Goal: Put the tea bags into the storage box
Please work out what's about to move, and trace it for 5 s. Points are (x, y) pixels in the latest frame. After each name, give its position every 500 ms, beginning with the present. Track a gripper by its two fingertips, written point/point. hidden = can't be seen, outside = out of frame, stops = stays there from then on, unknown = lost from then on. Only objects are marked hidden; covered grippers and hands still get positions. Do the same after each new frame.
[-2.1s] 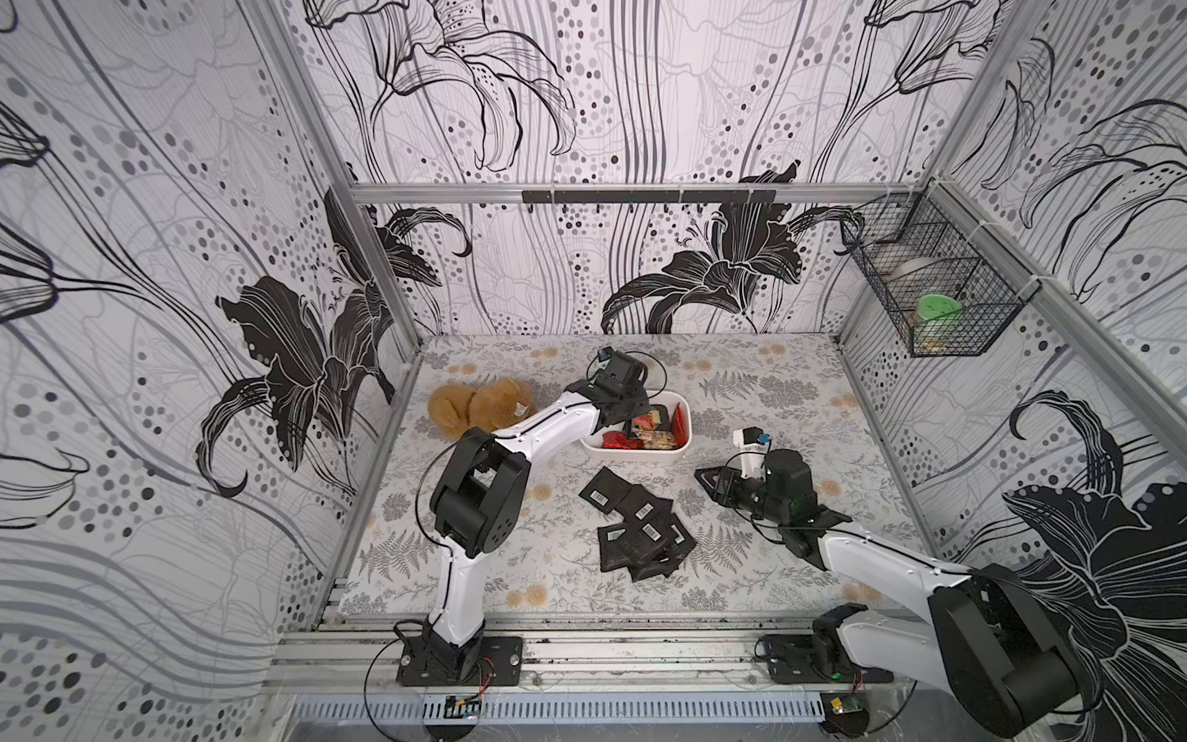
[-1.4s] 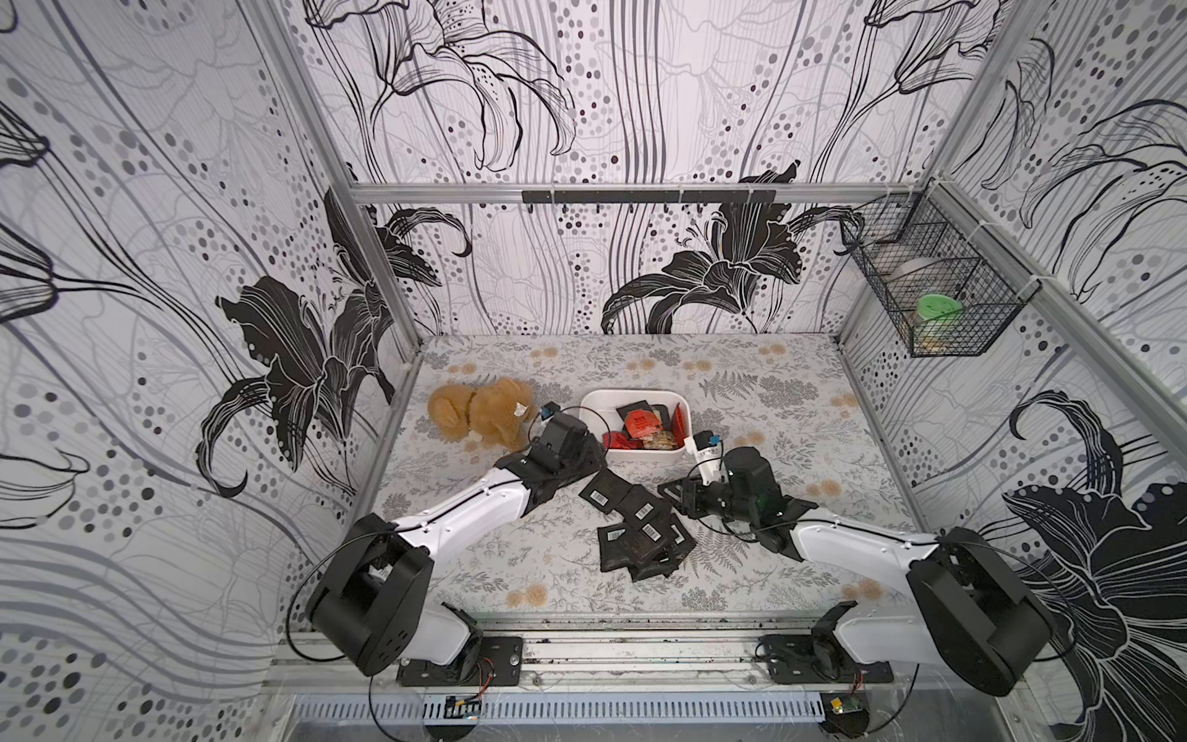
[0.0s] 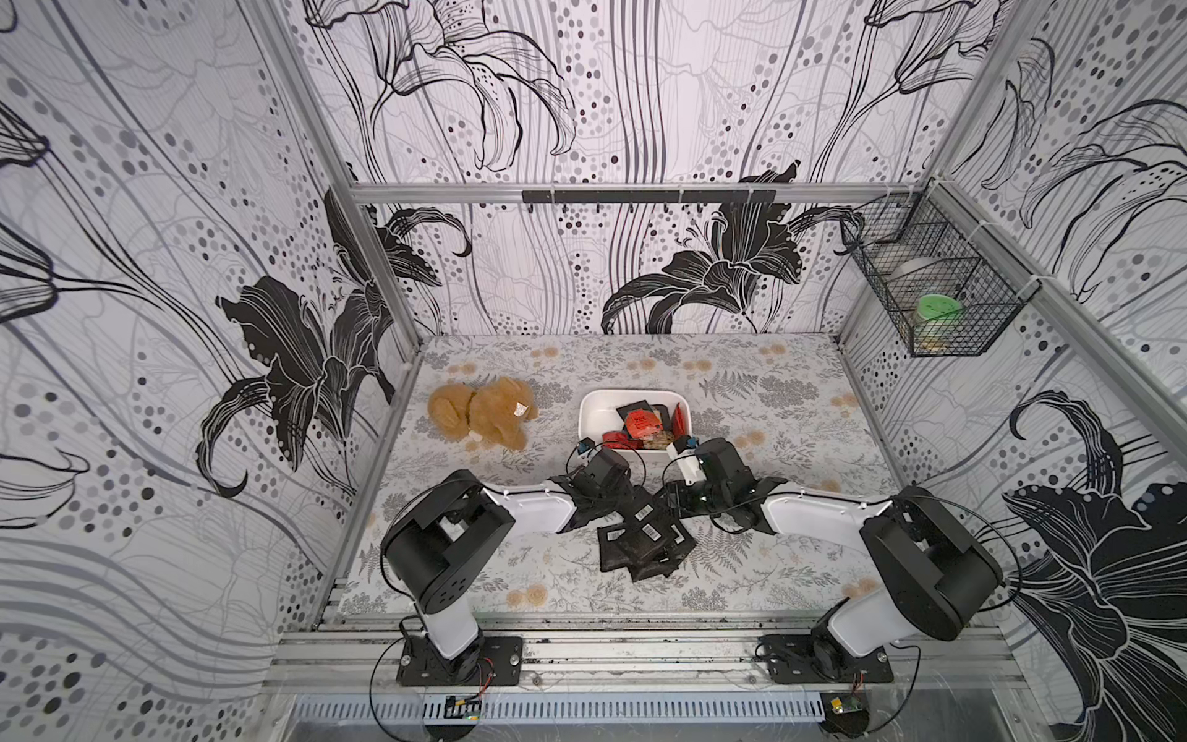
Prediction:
black tea bag: (636, 505) (636, 505) (636, 505) (637, 506) (638, 509) (644, 506) (662, 441) (644, 410) (640, 419) stops
left gripper: (636, 490)/(629, 506) (634, 492)/(627, 508) (640, 497)/(633, 514) (645, 503)/(636, 520) (647, 507)/(636, 526) (606, 492)/(606, 513) (572, 513)/(578, 534) (570, 521)/(578, 541) (571, 518)/(577, 538) (574, 501)/(581, 521) (585, 496)/(593, 516)
right gripper: (651, 493)/(664, 514) (649, 493)/(662, 514) (647, 496)/(658, 514) (646, 499)/(654, 513) (647, 504)/(651, 512) (653, 499)/(657, 506) (670, 438)/(672, 445) (650, 401)/(653, 408) (658, 401)/(662, 421) (627, 463)/(639, 483) (623, 484)/(633, 501)

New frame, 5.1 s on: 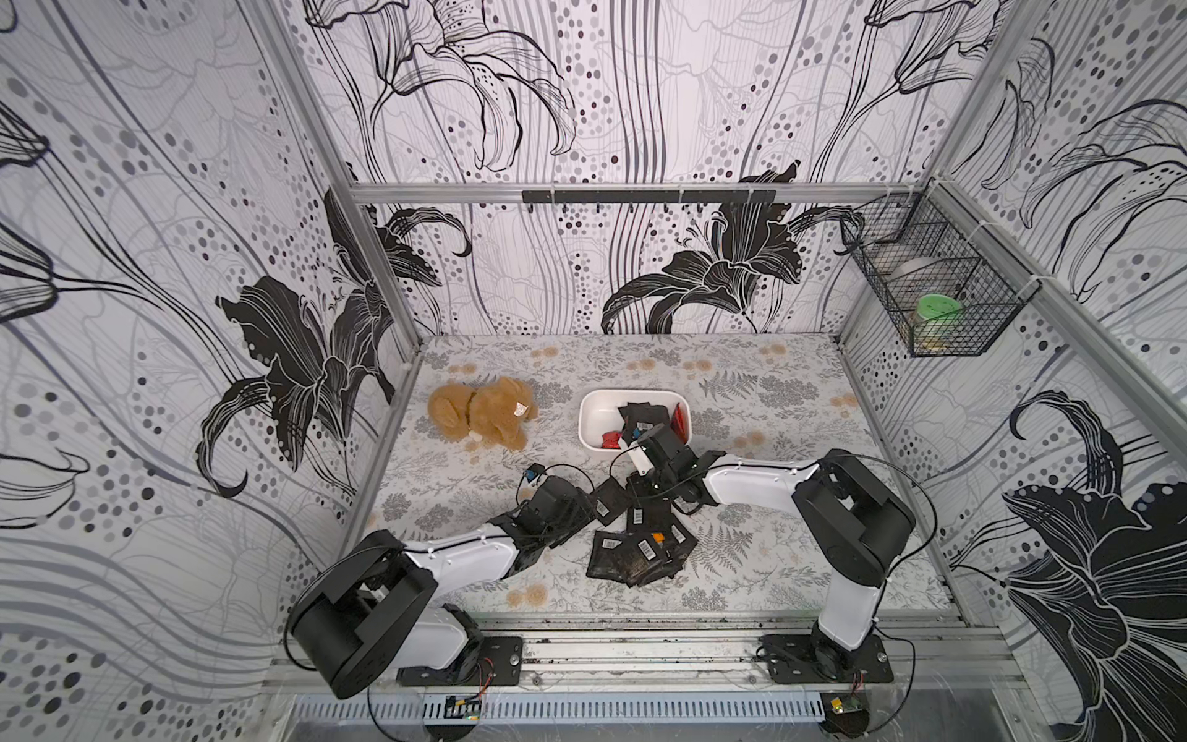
black tea bag: (608, 501) (605, 499) (601, 497) (599, 497) (588, 497) (578, 471) (586, 438) hidden (647, 419) stops
left gripper: (588, 495)/(595, 516) (599, 495)/(605, 514) (602, 498)/(606, 509) (603, 501)/(605, 506) (586, 500)/(590, 506) (579, 476)/(583, 482) (616, 429)/(619, 435) (661, 405)/(657, 416) (653, 423)/(644, 441) (625, 464)/(621, 486) (606, 505)/(606, 529)
right gripper: (623, 486)/(632, 503) (618, 486)/(629, 503) (615, 486)/(626, 503) (614, 486)/(625, 503) (623, 482)/(636, 502) (653, 464)/(662, 489) (700, 455)/(703, 485) (713, 460)/(718, 490) (694, 476)/(704, 504) (672, 505)/(685, 530) (655, 532)/(670, 554)

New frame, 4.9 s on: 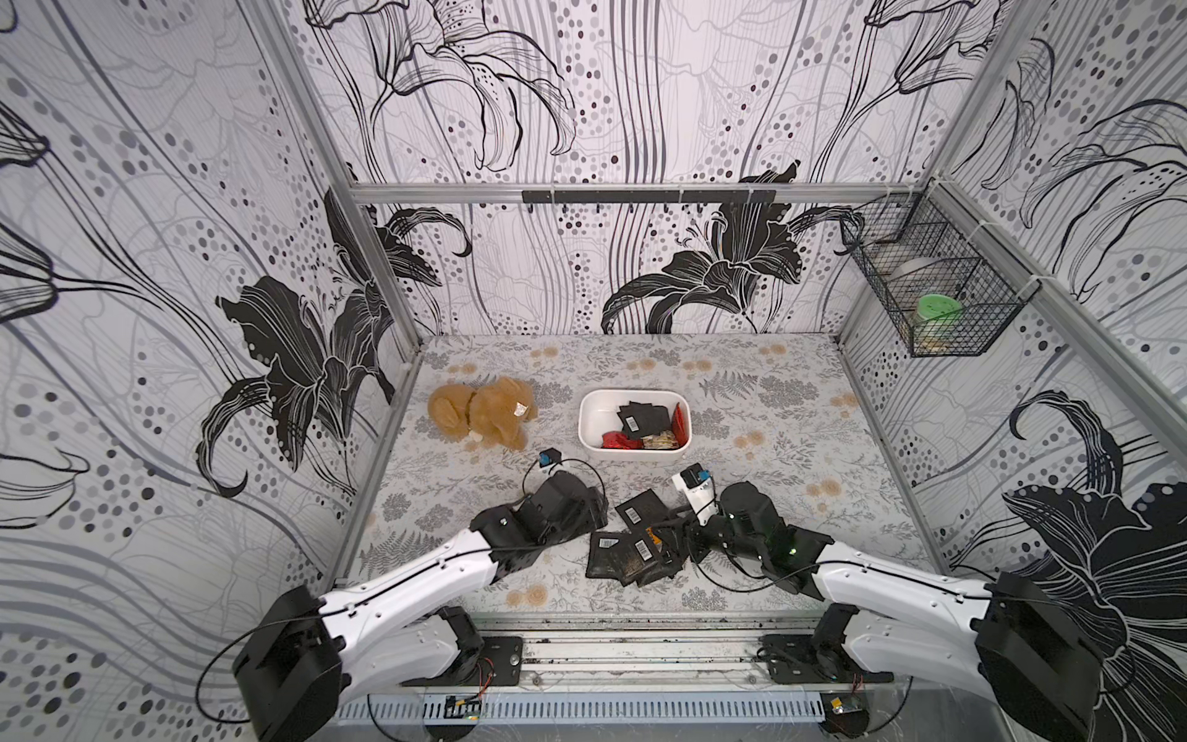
black tea bag: (638, 555) (638, 555) (637, 555) (636, 555) (634, 555) (632, 553) (630, 552) (628, 537) (625, 501) (626, 467) (641, 435)
left gripper: (603, 497)/(603, 521) (618, 537)/(621, 558) (621, 546)/(625, 566) (621, 548)/(625, 567) (621, 549)/(625, 568) (626, 547)/(630, 564) (631, 548)/(632, 560) (629, 539)/(631, 545) (625, 504)/(628, 510) (625, 469)/(627, 476) (644, 431)/(638, 442)
right gripper: (655, 529)/(670, 551) (658, 544)/(670, 565) (657, 548)/(668, 568) (656, 548)/(666, 568) (655, 549)/(664, 568) (652, 550)/(662, 568) (651, 551)/(660, 568) (659, 545)/(668, 564) (679, 531)/(686, 556) (696, 518)/(702, 548) (700, 511)/(709, 544)

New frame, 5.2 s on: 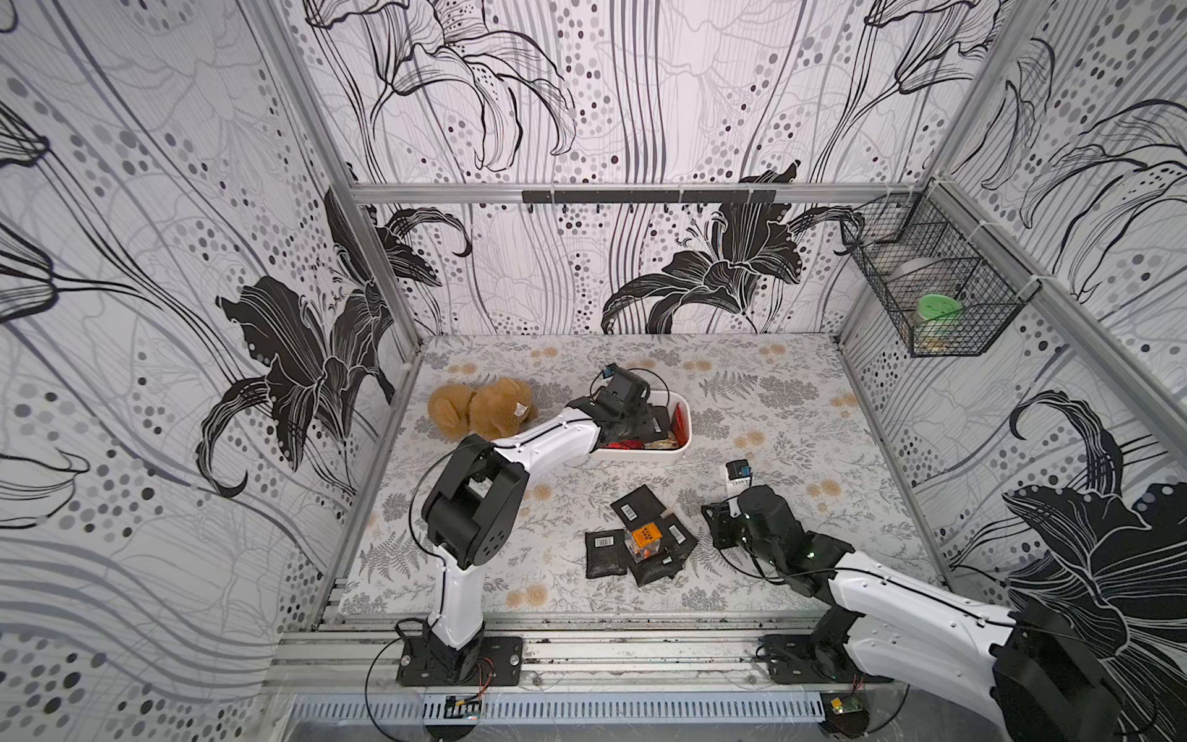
black tea bag: (638, 508) (638, 508) (638, 508) (638, 508) (638, 508) (638, 506) (636, 503) (630, 498) (619, 482) hidden (653, 424)
left gripper: (651, 416)/(642, 429) (603, 435)/(600, 456) (598, 484)/(600, 507) (616, 499)/(617, 520) (627, 501)/(627, 521) (630, 503)/(630, 517) (630, 503)/(631, 510) (624, 499)/(625, 506) (620, 474)/(622, 479) (656, 419)/(658, 425) (654, 412)/(650, 423)
right gripper: (701, 508)/(712, 542) (694, 507)/(709, 542) (666, 493)/(680, 521) (650, 487)/(662, 509) (651, 492)/(662, 512) (651, 493)/(662, 512) (656, 491)/(666, 512) (671, 484)/(679, 512) (697, 472)/(701, 507) (720, 466)/(726, 501) (727, 466)/(734, 499)

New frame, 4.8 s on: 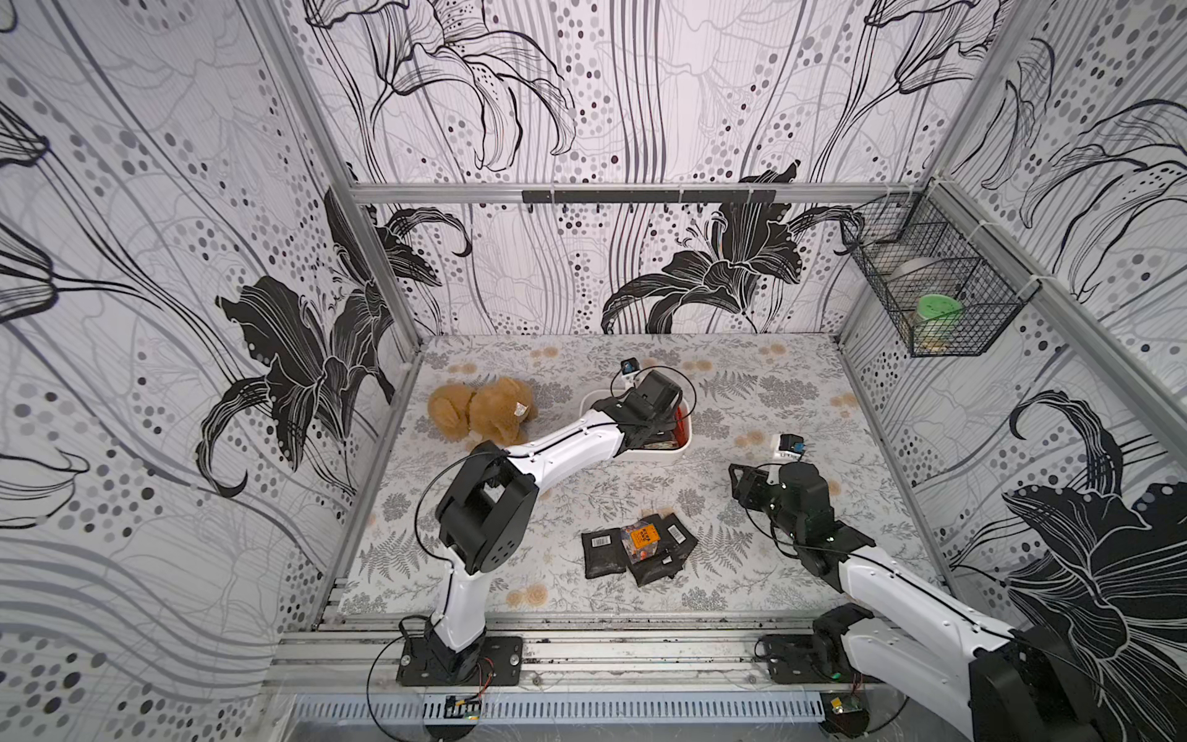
left gripper: (664, 412)/(662, 419) (639, 412)/(631, 429) (599, 443)/(599, 464) (603, 497)/(597, 523) (581, 527)/(586, 554) (582, 534)/(586, 558) (584, 540)/(586, 560) (584, 542)/(588, 560) (590, 542)/(592, 560) (590, 547)/(592, 560) (591, 553)/(593, 560)
right gripper: (729, 466)/(736, 499) (724, 466)/(732, 499) (716, 464)/(727, 497) (686, 495)/(705, 523) (635, 532)/(653, 554) (610, 540)/(623, 562) stops

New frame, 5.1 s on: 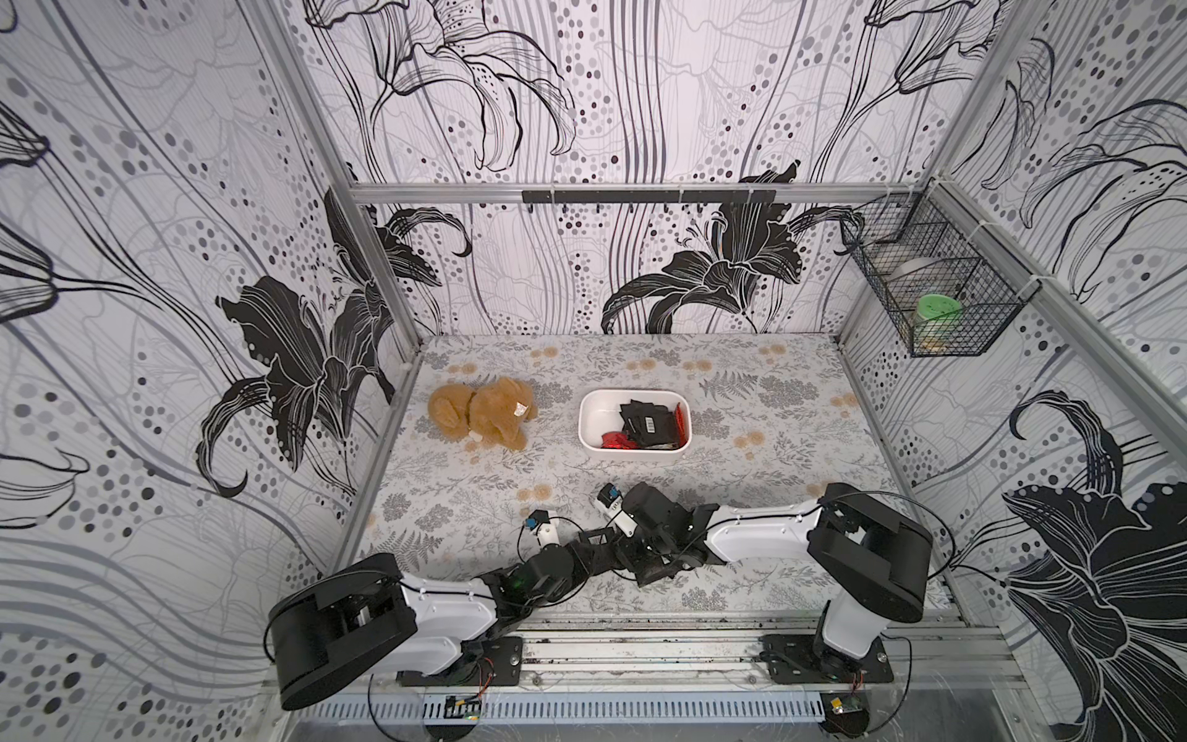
black tea bag: (597, 549) (595, 536) (595, 490) hidden hidden (655, 429) stops
left gripper: (592, 555)/(593, 560) (584, 544)/(586, 549) (595, 499)/(599, 505) (657, 412)/(658, 418) (660, 413)/(653, 424) (656, 425)/(644, 440) (623, 479)/(620, 499) (617, 514)/(618, 536) (623, 527)/(625, 547) (627, 531)/(629, 547) (638, 532)/(638, 542)
right gripper: (608, 534)/(619, 556) (658, 534)/(670, 558) (712, 490)/(720, 527) (703, 495)/(718, 531) (704, 494)/(720, 532) (699, 496)/(716, 533) (673, 510)/(688, 538) (658, 520)/(671, 544) stops

